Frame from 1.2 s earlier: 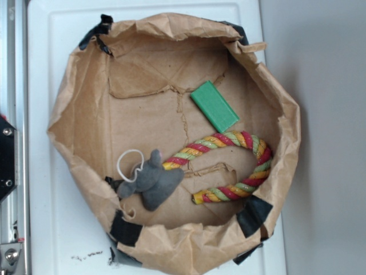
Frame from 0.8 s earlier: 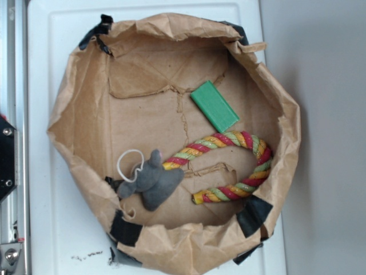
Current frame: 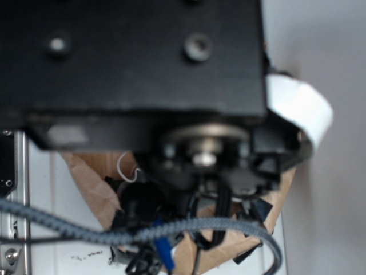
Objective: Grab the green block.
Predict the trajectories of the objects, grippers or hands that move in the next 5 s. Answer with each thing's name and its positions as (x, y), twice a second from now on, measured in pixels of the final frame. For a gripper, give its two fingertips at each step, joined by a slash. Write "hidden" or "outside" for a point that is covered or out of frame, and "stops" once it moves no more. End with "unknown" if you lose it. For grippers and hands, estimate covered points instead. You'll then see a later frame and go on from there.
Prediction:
green block: hidden hidden hidden (214, 107) (214, 107) (217, 105) (219, 104) (220, 112) (222, 116) stops
grey plush bunny: hidden hidden (153, 183) (158, 185) (162, 185) (159, 182) (156, 179) stops
robot's right gripper: (184, 150)/(166, 231) (187, 150)/(168, 230) (203, 107)/(178, 161) (197, 103)/(172, 148) (218, 100)/(196, 144) (219, 93)/(190, 132) (209, 88)/(180, 125) (204, 102)/(188, 126) (197, 113)/(190, 125) (204, 114)/(196, 126) (203, 99)/(185, 135)

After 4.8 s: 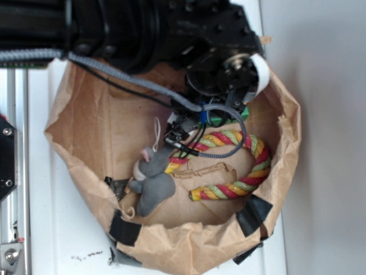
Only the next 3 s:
green block: (222, 116) (222, 116) (222, 116) (222, 116) (222, 116) (204, 117) (187, 118)
grey plush bunny: (153, 179) (153, 179) (153, 179) (153, 179) (153, 179) (151, 182) (149, 186)
robot's right gripper: (203, 104)/(189, 128) (213, 96)/(195, 143) (226, 98)/(224, 148) (233, 106)/(236, 154) (229, 113)/(230, 153) (222, 122)/(221, 150) (206, 118)/(204, 145)

